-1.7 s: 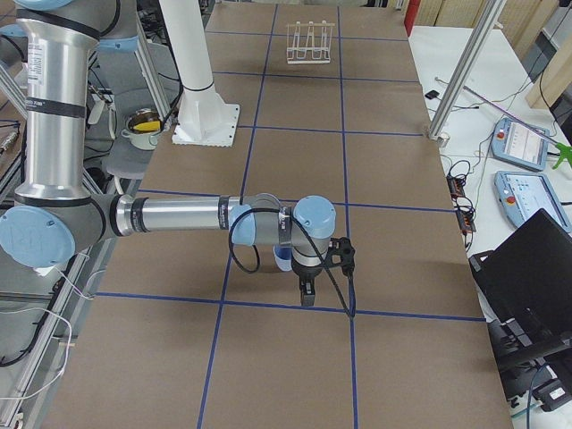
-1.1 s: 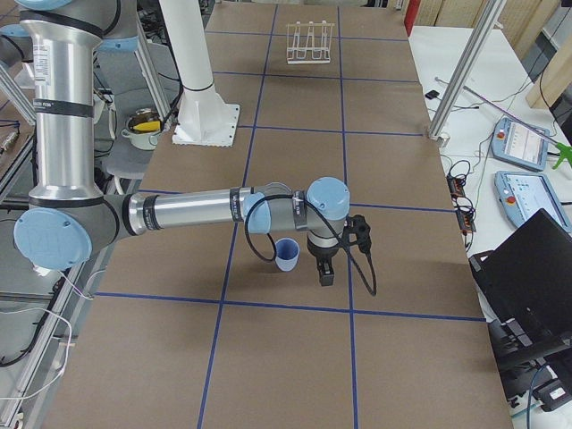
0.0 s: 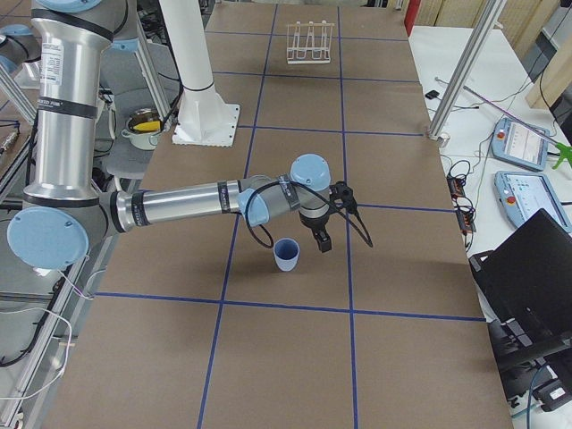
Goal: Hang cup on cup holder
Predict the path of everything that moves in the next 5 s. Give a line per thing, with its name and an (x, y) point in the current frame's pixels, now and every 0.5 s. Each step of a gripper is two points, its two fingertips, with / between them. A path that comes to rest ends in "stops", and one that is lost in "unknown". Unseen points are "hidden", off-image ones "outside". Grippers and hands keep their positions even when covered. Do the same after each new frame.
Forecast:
robot's left gripper: outside outside outside outside outside outside outside outside (341, 6)/(336, 4) (327, 20)/(326, 9) (307, 28)/(310, 9)
robot's right gripper: (312, 222)/(324, 247) (285, 238)/(296, 263) (283, 250)/(293, 274) (288, 250)/(299, 272) (288, 255)/(293, 264) (296, 249)/(297, 250) (325, 221)/(326, 223) (345, 171)/(345, 172) (339, 132)/(339, 133) (326, 102)/(327, 103) (310, 76)/(310, 78)

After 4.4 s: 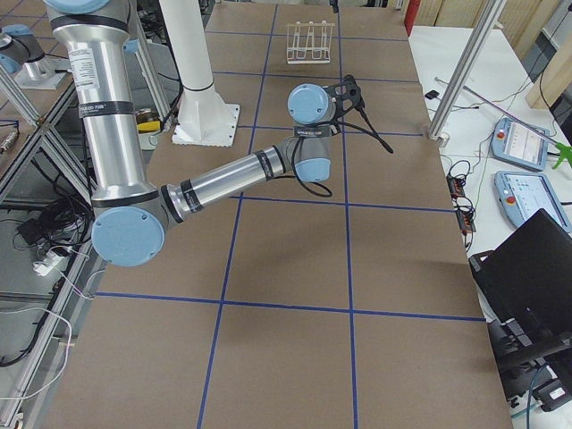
light blue cup: hidden hidden (290, 39) (282, 39) (271, 38) stops
robot's left gripper: (329, 18)/(327, 9) (311, 28)/(313, 10) (290, 33)/(295, 11) (281, 38)/(286, 15) (279, 40)/(285, 17) (275, 43)/(281, 21) (271, 45)/(277, 22) stops
robot's right gripper: (328, 106)/(329, 107) (312, 80)/(313, 81) (296, 54)/(296, 56) (282, 50)/(282, 51) (276, 52)/(276, 53) (277, 49)/(277, 50) (278, 50)/(278, 51) (278, 50)/(278, 51) (276, 48)/(278, 50) (269, 48)/(281, 66) (277, 72)/(289, 94)

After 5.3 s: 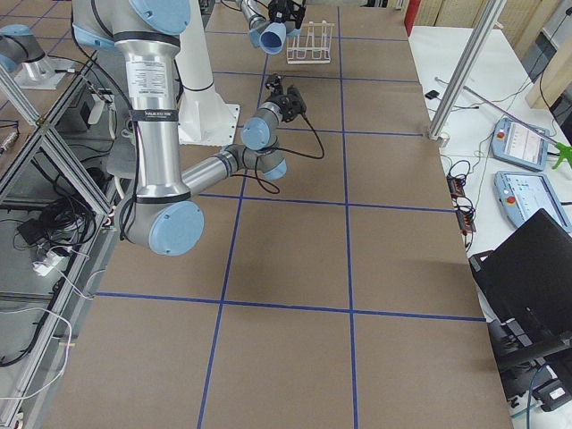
light blue cup: (273, 37) (284, 44) (291, 37) (298, 28) (306, 20) (313, 15) (321, 11) (327, 11) (329, 16) (332, 21) (332, 24)
robot's left gripper: (273, 43)/(277, 27) (282, 48)/(283, 32) (300, 44)/(299, 32) (303, 29)/(301, 23) (304, 13)/(301, 15) (307, 5)/(302, 11) (318, 1)/(313, 8) (328, 3)/(323, 11) (335, 11)/(331, 18) (333, 15)/(329, 22) (331, 16)/(327, 23)
robot's right gripper: (295, 92)/(305, 116) (328, 135)/(333, 162) (337, 188)/(344, 215) (326, 237)/(337, 263) (310, 265)/(323, 292) (303, 272)/(316, 299) stops

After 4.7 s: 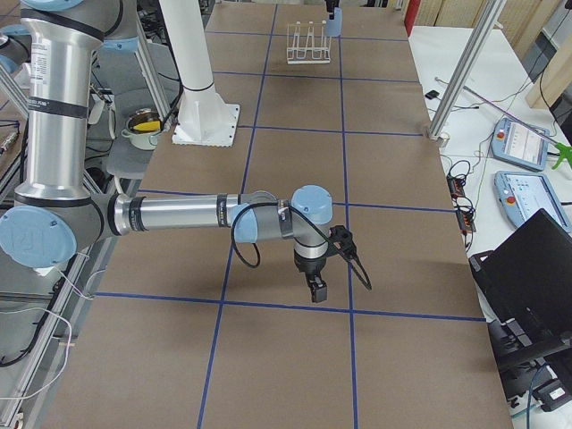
light blue cup: (333, 23) (332, 24) (332, 27) (332, 29) (332, 33) (332, 39) (331, 43) stops
robot's left gripper: (333, 16)/(329, 22) (330, 17)/(326, 23) (329, 18)/(325, 24) (329, 21)/(325, 27) (330, 30)/(327, 36) (330, 35)/(327, 41) (332, 35)/(328, 42) (336, 23)/(332, 32) outside/(339, 5) outside/(335, 2) outside/(329, 5)

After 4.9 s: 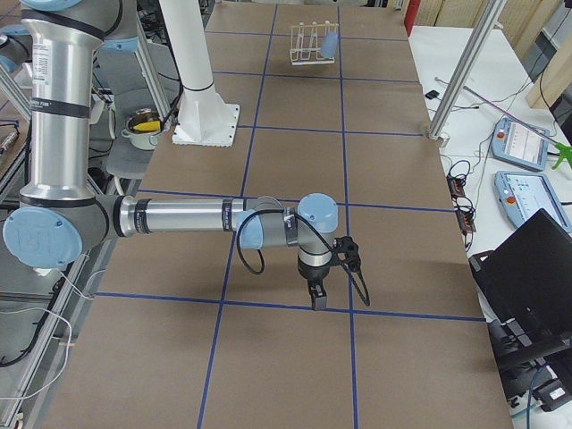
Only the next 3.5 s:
robot's left gripper: outside/(331, 4) (328, 0)/(325, 8) (323, 5)/(319, 11) stops

